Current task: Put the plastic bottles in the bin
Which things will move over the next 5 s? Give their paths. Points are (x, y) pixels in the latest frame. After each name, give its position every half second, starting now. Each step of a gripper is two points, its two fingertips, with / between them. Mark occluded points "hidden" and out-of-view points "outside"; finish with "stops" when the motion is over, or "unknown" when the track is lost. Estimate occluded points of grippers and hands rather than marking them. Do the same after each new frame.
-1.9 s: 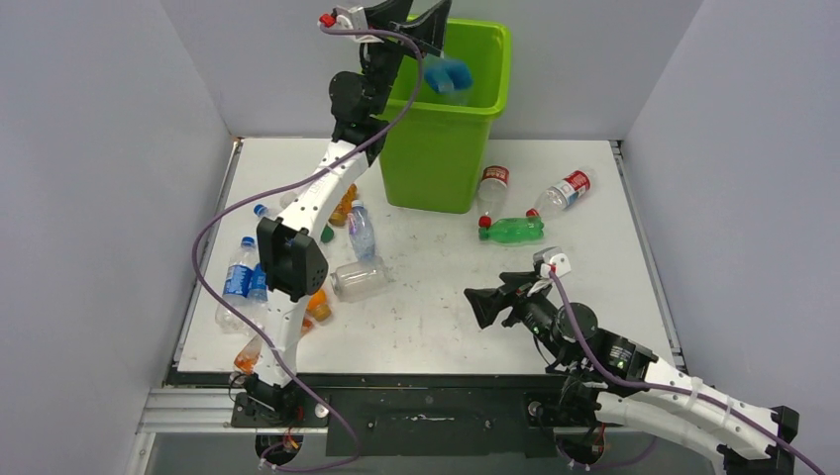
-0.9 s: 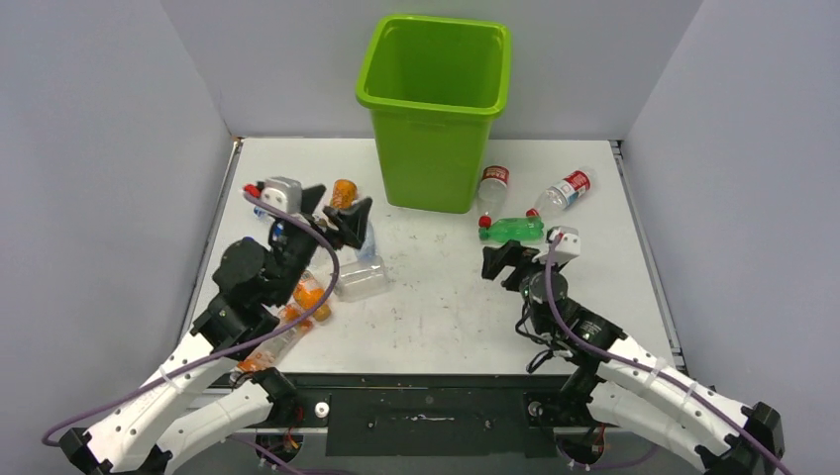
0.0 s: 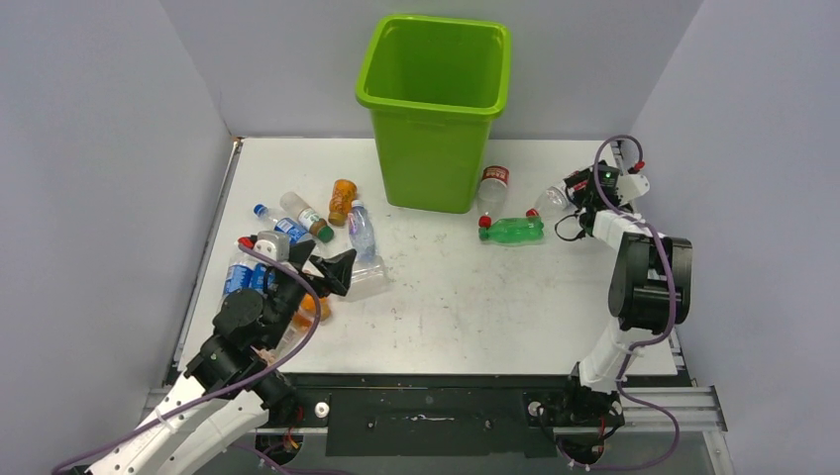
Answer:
clear bottle with red label and cap: (563, 193) (565, 192) (569, 193) (566, 190) (543, 193) (511, 234) (458, 258) (451, 253) (427, 237) (415, 235) (430, 273)
green plastic bottle: (513, 231) (513, 231) (513, 232) (513, 234) (508, 251) stops
robot's left gripper: (315, 240)/(354, 248) (322, 241)/(361, 251) (321, 241)/(360, 251) (321, 241)/(359, 251) (302, 240)/(340, 244) (399, 252)/(417, 270) (445, 283)/(455, 309) (456, 300)/(462, 316) (433, 290)/(438, 300) (371, 251)/(380, 266) (385, 254)/(382, 263)
robot's right gripper: (576, 182)/(593, 211) (564, 172)/(582, 199) (556, 176)/(575, 202) (558, 187)/(567, 198) (537, 169)/(548, 177) (502, 230)/(506, 226) (452, 257)/(453, 250) (445, 255)/(445, 246) (450, 258)/(457, 239) (506, 244)/(533, 215) (452, 281)/(481, 250)

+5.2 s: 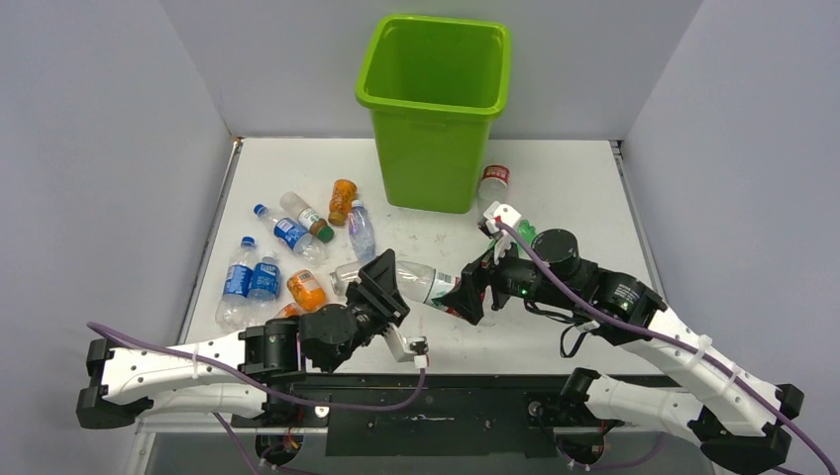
clear bottle with red label and cap: (437, 289) (446, 302) (463, 302) (490, 277) (487, 271) (483, 270) (481, 269) (470, 221) (446, 81) (447, 64) (447, 80)
robot's left gripper: (392, 253)/(389, 261) (403, 260)/(399, 267) (404, 253)/(399, 276) (376, 241)/(407, 284) (417, 204)/(444, 233) (463, 205)/(477, 222) (474, 206)/(484, 219) (477, 200)/(484, 209) (392, 19)/(407, 29) (446, 0)/(460, 8) outside
robot's right gripper: (442, 298)/(468, 267) (435, 323)/(453, 286) (441, 320)/(449, 302) (477, 289)/(488, 270) (468, 283)/(479, 266) (459, 285)/(470, 267) (459, 286)/(470, 268) (463, 290)/(486, 256) (510, 287)/(535, 261) (507, 280)/(537, 266) (503, 280)/(534, 268)

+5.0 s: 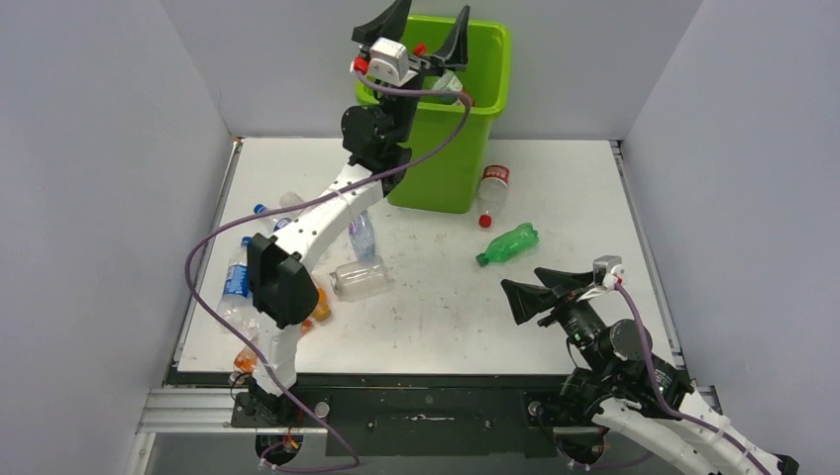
clear bottle with red label and cap: (448, 81) (451, 88) (455, 94) stops
green plastic bottle: (508, 245) (508, 245) (508, 245) (508, 245) (507, 243) (508, 243) (500, 252) (486, 266) (455, 289) (457, 281) (456, 276)
robot's left gripper: outside/(466, 5) (292, 105)/(350, 113) (319, 233)/(361, 243) (317, 237)/(357, 244) (319, 238)/(358, 245) (318, 238)/(358, 246) (325, 240)/(363, 252) (413, 288)/(432, 307) (439, 284)/(458, 309) (442, 297)/(457, 318) (454, 313)/(456, 316)
robot's right gripper: (502, 280)/(534, 268) (485, 272)/(520, 270) (493, 259)/(528, 269) (519, 241)/(543, 264) (512, 232)/(533, 255) (510, 226)/(525, 243) (508, 243)/(517, 254) (482, 256)/(487, 254) (452, 278)/(458, 272) (456, 270)/(461, 262) (453, 272)/(462, 260)

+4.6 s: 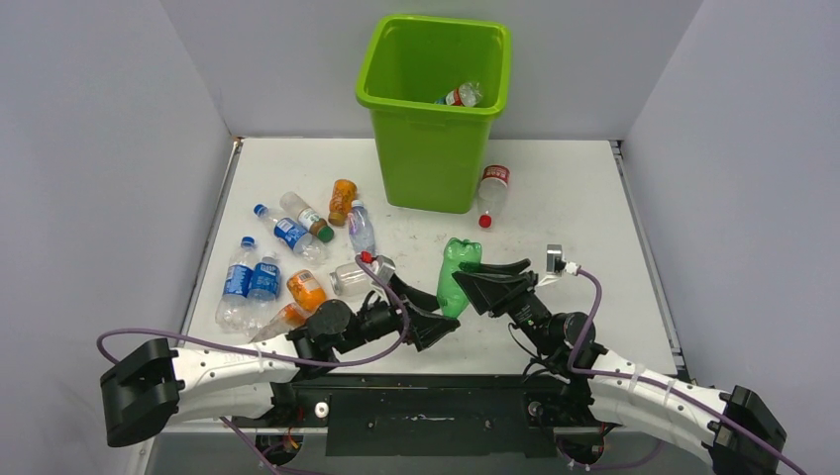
green plastic bottle: (457, 279) (455, 274) (433, 294) (420, 308) (430, 305) (439, 301) (471, 271) (491, 261) (485, 257) (479, 255) (475, 245)
robot's left gripper: (446, 301)/(459, 320) (449, 307)/(453, 313) (392, 263)/(399, 276) (394, 288)/(390, 296) (409, 286)/(405, 292) (410, 283)/(406, 288) (403, 268)/(406, 305) (402, 224)/(439, 254) (451, 215)/(473, 234) (466, 218)/(479, 232) (475, 220)/(480, 226)
robot's right gripper: (456, 270)/(461, 262) (448, 271)/(462, 255) (493, 258)/(518, 224) (444, 294)/(470, 261) (435, 327)/(452, 292) (437, 339)/(449, 310) (463, 303)/(483, 275) (466, 290)/(487, 266) (458, 286)/(478, 261) (453, 287)/(471, 262) (449, 291)/(471, 263)

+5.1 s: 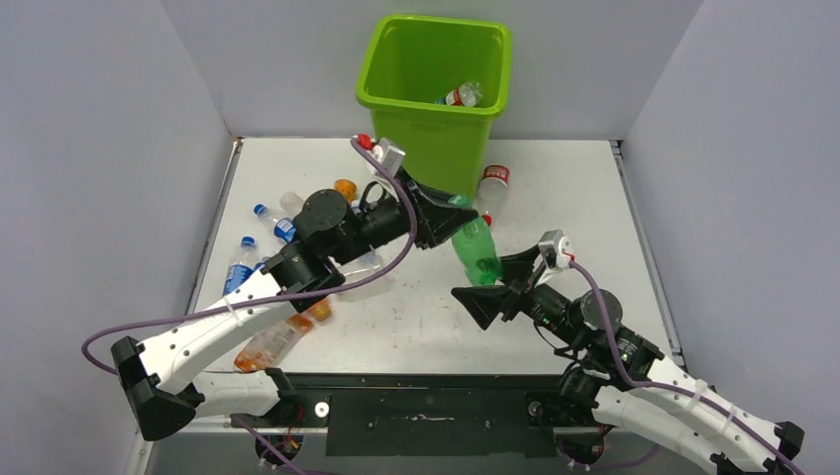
green plastic bottle: (474, 241) (429, 87) (442, 26) hidden hidden hidden hidden hidden hidden hidden hidden
robot's left gripper: (468, 200)/(474, 207) (393, 44)/(408, 52) outside/(438, 0) outside/(455, 8) (390, 60)/(441, 88) (343, 211)/(386, 228) (311, 238)/(353, 240) stops
robot's right gripper: (453, 288)/(476, 261) (482, 284)/(508, 269) (483, 277)/(512, 270) (474, 277)/(506, 273) (488, 274)/(522, 273) (471, 277)/(505, 275) (447, 286)/(481, 278) (416, 271)/(449, 265) (453, 231)/(486, 240) (480, 218)/(511, 232) (481, 213)/(498, 221)

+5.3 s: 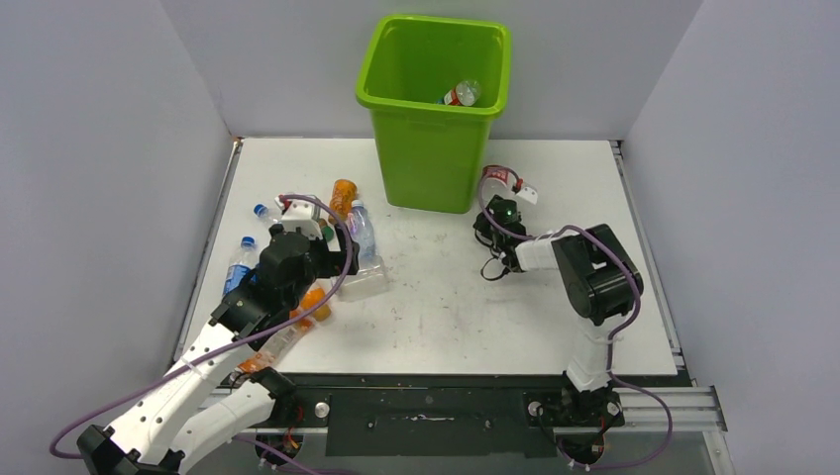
clear bottle with red label and cap: (492, 193) (471, 223) (441, 255) (422, 278) (415, 293) (417, 294) (416, 278) (412, 266) (417, 259) (429, 258) (434, 262)
robot's left gripper: (315, 244)/(356, 244) (315, 242)/(357, 245) (354, 246)/(387, 280) (400, 268)/(406, 309) (415, 271)/(409, 296) (412, 269)/(413, 284) (425, 266)/(432, 282) (433, 271)/(436, 284) (438, 267)/(440, 279) (399, 235)/(413, 268) (409, 189)/(435, 210)
robot's right gripper: (481, 217)/(492, 222) (464, 260)/(476, 262) (462, 307)/(474, 302) (455, 329)/(465, 321) (448, 338)/(457, 329) (441, 334)/(467, 306) (468, 299)/(488, 269) (430, 317)/(442, 283) (406, 322)/(412, 301) (424, 316)/(431, 298) (428, 318)/(437, 301)

